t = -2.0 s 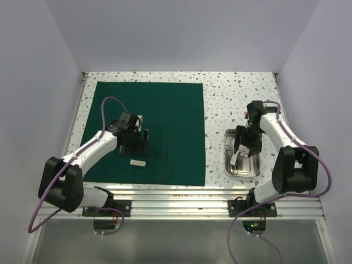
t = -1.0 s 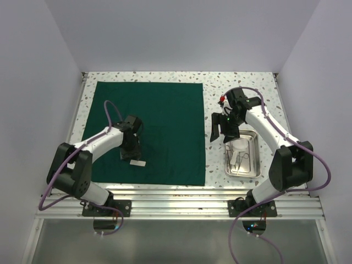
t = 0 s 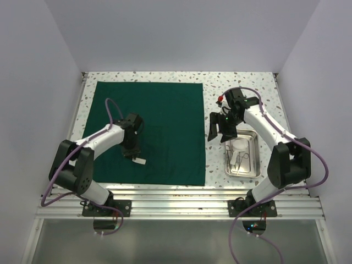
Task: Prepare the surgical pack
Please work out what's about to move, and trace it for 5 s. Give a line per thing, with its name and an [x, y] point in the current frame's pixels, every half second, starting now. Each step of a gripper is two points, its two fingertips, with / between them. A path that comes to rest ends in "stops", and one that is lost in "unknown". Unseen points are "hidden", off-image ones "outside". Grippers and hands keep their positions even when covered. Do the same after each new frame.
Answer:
small white packet: [139, 161] [144, 151] [157, 146] [161, 145] [163, 146] [165, 148] [167, 150] [168, 151] [181, 152] [214, 153] [239, 154]
robot's left gripper: [133, 158]/[135, 158] [143, 148]/[143, 148] [154, 145]/[154, 144] [160, 143]/[161, 143] [161, 145]/[161, 144] [157, 144]/[166, 143] [164, 145]/[170, 144] [167, 148]/[168, 148] [166, 151]/[166, 151] [152, 148]/[156, 148] [150, 147]/[155, 147]
robot's right gripper: [209, 140]/[221, 141] [186, 141]/[195, 141] [168, 145]/[172, 146] [166, 149]/[169, 150] [165, 154]/[167, 154] [167, 158]/[167, 158] [168, 158]/[168, 158] [169, 159]/[169, 159] [171, 160]/[171, 160] [206, 153]/[206, 153] [234, 153]/[234, 153]

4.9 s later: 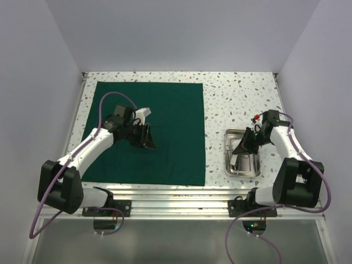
small white packet: [239, 153] [241, 157] [243, 159] [243, 159] [243, 160] [242, 155] [231, 150] [213, 150] [196, 149] stops
steel instrument tray: [243, 153] [243, 153] [243, 153] [243, 153] [242, 154] [239, 148] [225, 142] [204, 143] [184, 143] stops
robot's left gripper: [150, 147]/[155, 147] [150, 145]/[157, 146] [149, 143]/[157, 143] [142, 142]/[152, 143] [139, 139]/[149, 139] [138, 135]/[149, 135] [137, 136]/[148, 137] [132, 144]/[143, 143] [129, 145]/[139, 143] [138, 149]/[138, 149] [141, 144]/[141, 144]
robot's right gripper: [233, 153]/[233, 153] [235, 153]/[247, 161] [233, 139]/[241, 143] [221, 141]/[231, 144] [226, 146]/[228, 146] [227, 144]/[229, 144] [197, 121]/[198, 121] [167, 138]/[168, 138] [163, 136]/[173, 132] [194, 97]/[194, 97] [192, 115]/[192, 115]

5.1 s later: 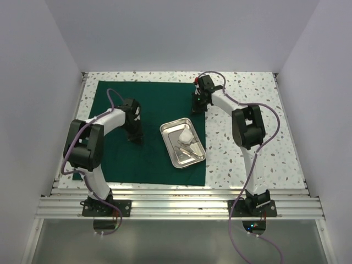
small white packet: [195, 149] [198, 154] [197, 159] [195, 160] [191, 160] [183, 156] [172, 144] [168, 140] [168, 140] hidden hidden
steel instrument tray: [183, 143] [187, 145] [187, 148] [184, 149] [181, 148] [174, 144] [165, 132] [163, 127] [163, 127] [163, 127] [162, 131]
green surgical drape: [146, 133] [155, 130] [162, 129] [162, 129] [162, 129] [162, 129] [162, 129] [162, 129] [162, 129] [162, 129] [165, 130]
robot's left gripper: [141, 144]/[142, 143] [148, 135]/[150, 135] [149, 132]/[156, 131] [164, 131]/[171, 131] [171, 140]/[176, 140] [164, 133]/[164, 133] [157, 117]/[160, 117] [145, 111]/[149, 111] [183, 147]/[183, 147] [187, 168]/[187, 168] [176, 177]/[176, 177]
robot's right gripper: [192, 115]/[192, 115] [207, 123]/[207, 123] [213, 139]/[221, 141] [204, 133]/[215, 136] [200, 141]/[205, 142] [191, 141]/[192, 141] [179, 130]/[182, 132] [192, 125]/[203, 130] [214, 124]/[214, 124] [219, 127]/[219, 127] [222, 128]/[222, 128]

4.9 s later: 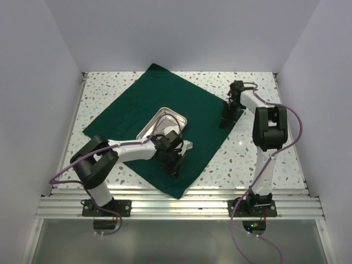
small white packet: hidden [173, 147] [173, 147] [173, 147] [173, 146] [171, 143] [168, 141] stops
steel instrument tray: [161, 130] [169, 133] [171, 134] [172, 134] [174, 132] [176, 131] stops
green surgical drape: [164, 129] [173, 131] [176, 131] stops
robot's left gripper: [177, 177]/[177, 177] [170, 127]/[171, 127] [148, 133]/[157, 132] [147, 149]/[158, 144] [154, 148]/[159, 146] [153, 129]/[155, 128] [154, 129]/[157, 129] [154, 126]/[156, 126] [155, 121]/[157, 121] [153, 121]/[161, 120] [147, 117]/[157, 115]
robot's right gripper: [222, 127]/[222, 127] [231, 134]/[231, 135] [214, 122]/[229, 125] [186, 110]/[198, 110] [186, 120]/[191, 119] [198, 130]/[199, 130] [199, 133]/[200, 133] [198, 135]/[199, 135] [197, 132]/[198, 132] [194, 134]/[203, 135] [200, 121]/[218, 120]

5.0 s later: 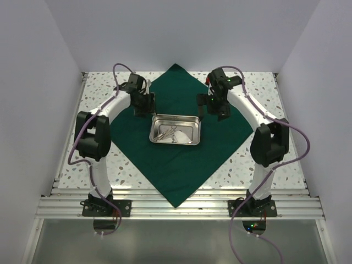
green surgical drape: [176, 131] [176, 131] [176, 131] [176, 131] [176, 131] [176, 131] [176, 131] [176, 131] [176, 131] [176, 122] [176, 116]
robot's left gripper: [147, 117]/[157, 115] [148, 123]/[156, 122] [154, 124]/[157, 123] [155, 122]/[158, 122] [147, 119]/[159, 117] [127, 112]/[145, 107] [123, 120]/[141, 114] [122, 121]/[140, 115] [122, 121]/[140, 115] [116, 120]/[134, 114] [118, 124]/[136, 118]
robot's right gripper: [200, 121]/[218, 120] [195, 128]/[210, 128] [195, 127]/[201, 128] [198, 123]/[201, 123] [197, 119]/[214, 118] [185, 169]/[197, 158] [175, 211]/[179, 201] [171, 205]/[174, 199] [178, 203]/[178, 202] [173, 149]/[173, 148] [168, 111]/[168, 111]

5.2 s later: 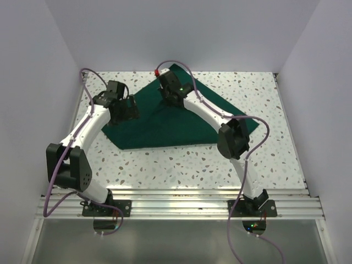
robot's left gripper: [118, 123]/[136, 118] [120, 123]/[138, 117] [121, 123]/[138, 117] [105, 119]/[123, 112] [92, 125]/[108, 118] [96, 130]/[110, 123] [104, 123]/[107, 121] [108, 116]/[108, 116] [105, 118]/[114, 112] [95, 131]/[108, 122] [100, 125]/[108, 120]
robot's right gripper: [169, 101]/[170, 101] [174, 98]/[174, 98] [175, 104]/[178, 103] [171, 100]/[183, 98] [170, 105]/[173, 104] [165, 116]/[167, 116] [164, 118]/[167, 118] [203, 114]/[204, 114] [209, 116]/[210, 116] stops

